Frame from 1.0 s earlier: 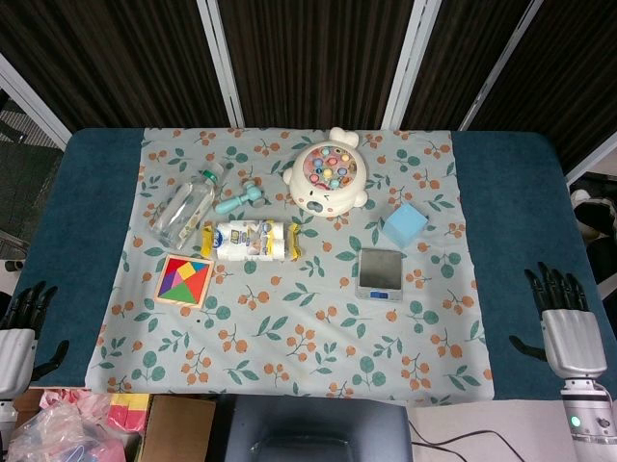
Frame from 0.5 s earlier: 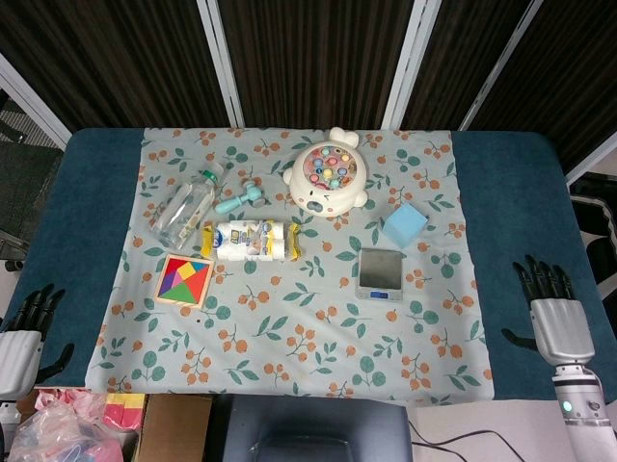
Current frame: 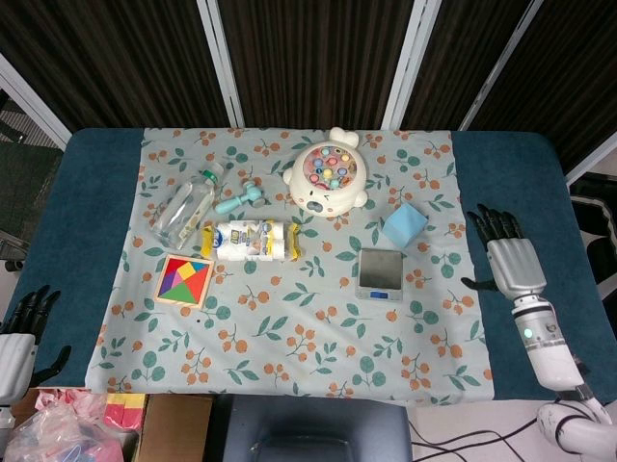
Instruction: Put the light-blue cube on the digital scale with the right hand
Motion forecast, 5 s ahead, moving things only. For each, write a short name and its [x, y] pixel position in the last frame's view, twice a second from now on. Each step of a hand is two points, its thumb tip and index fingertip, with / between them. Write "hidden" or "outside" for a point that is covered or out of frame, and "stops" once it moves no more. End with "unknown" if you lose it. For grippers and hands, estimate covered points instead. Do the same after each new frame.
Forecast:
light-blue cube: [405, 225] [405, 225] [405, 225] [405, 225] [405, 226] [405, 221] [395, 237] [387, 259] [385, 267] stops
right robot hand: [462, 279]/[469, 212] [429, 246]/[436, 185] [406, 243]/[410, 184] [395, 242]/[399, 185] [390, 239]/[395, 211] [390, 232]/[396, 207] [384, 245]/[389, 219] [375, 268]/[378, 242] [373, 277]/[376, 251] [376, 282]/[367, 227] [405, 296]/[399, 231]

